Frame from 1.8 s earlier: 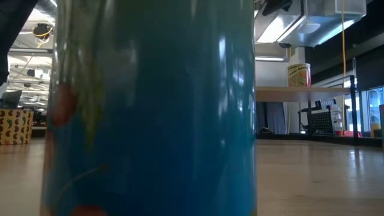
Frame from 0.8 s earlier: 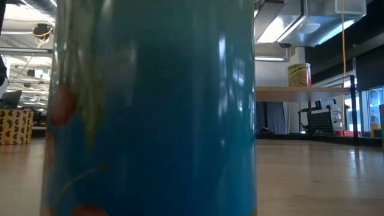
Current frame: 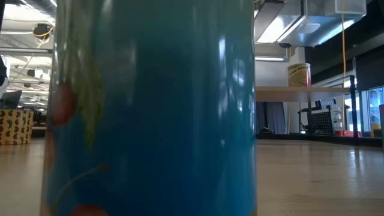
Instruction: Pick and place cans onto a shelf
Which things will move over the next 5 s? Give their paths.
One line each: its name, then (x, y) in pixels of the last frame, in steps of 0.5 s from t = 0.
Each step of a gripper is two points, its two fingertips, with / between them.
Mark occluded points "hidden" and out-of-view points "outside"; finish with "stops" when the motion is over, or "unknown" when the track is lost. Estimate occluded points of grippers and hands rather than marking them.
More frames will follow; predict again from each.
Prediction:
robot's right gripper: (209, 58)/(209, 58) (209, 58)/(209, 58) (202, 61)/(202, 61) (208, 69)/(208, 69) (198, 64)/(198, 64) (205, 67)/(205, 67) (219, 71)/(219, 71) (234, 73)/(234, 73) (216, 70)/(216, 70) (222, 54)/(222, 54) (230, 69)/(230, 69)

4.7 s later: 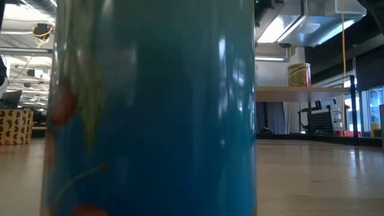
blue cherries can: hidden hidden (252, 74) (252, 74) (254, 74) (262, 74) (263, 74) (264, 74) (264, 74) (267, 76) (267, 76)
robot's right gripper: (227, 56)/(227, 56) (234, 74)/(234, 74) (241, 76)/(241, 76) (222, 58)/(222, 58) (233, 73)/(233, 73) (246, 74)/(246, 74) (232, 61)/(232, 61) (251, 65)/(251, 65) (260, 73)/(260, 73) (264, 74)/(264, 74) (268, 46)/(268, 46)

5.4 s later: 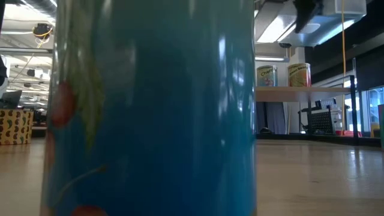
robot's left gripper: outside outside outside (157, 1)/(157, 1) outside outside outside outside outside outside outside
robot's right gripper: (297, 35)/(297, 35) (303, 64)/(303, 64) (302, 71)/(302, 71) (299, 70)/(299, 70) (317, 37)/(317, 37) outside outside outside outside outside outside

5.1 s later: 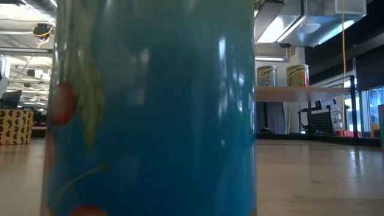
orange and yellow can: hidden hidden hidden hidden hidden hidden hidden (335, 15) (303, 24) (305, 40) (307, 49)
robot's right gripper: outside outside outside outside outside outside outside outside (307, 5)/(307, 5) (304, 22)/(304, 22) (303, 31)/(303, 31)

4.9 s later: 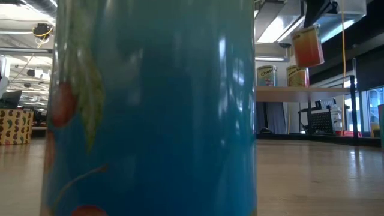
orange and yellow can: (308, 47) (304, 57) (304, 70) (308, 68) (313, 69) (314, 69) (311, 69) stops
robot's right gripper: (304, 29)/(304, 29) (299, 40)/(299, 40) (296, 55)/(296, 55) (304, 52)/(304, 52) (309, 54)/(309, 54) (316, 60)/(316, 60) (310, 56)/(311, 56) (307, 37)/(307, 37) (310, 12)/(310, 12) (313, 6)/(313, 7) outside

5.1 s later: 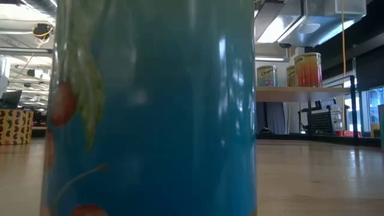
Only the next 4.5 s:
blue cherries can: (152, 102) (152, 102) (152, 102) (152, 102) (162, 101) (183, 66) (249, 0) (238, 10) (230, 49) (222, 65)
robot's left gripper: outside outside outside (177, 9)/outside (176, 22)/(176, 16) outside outside outside (225, 39)/(225, 39) (218, 54)/(218, 54)

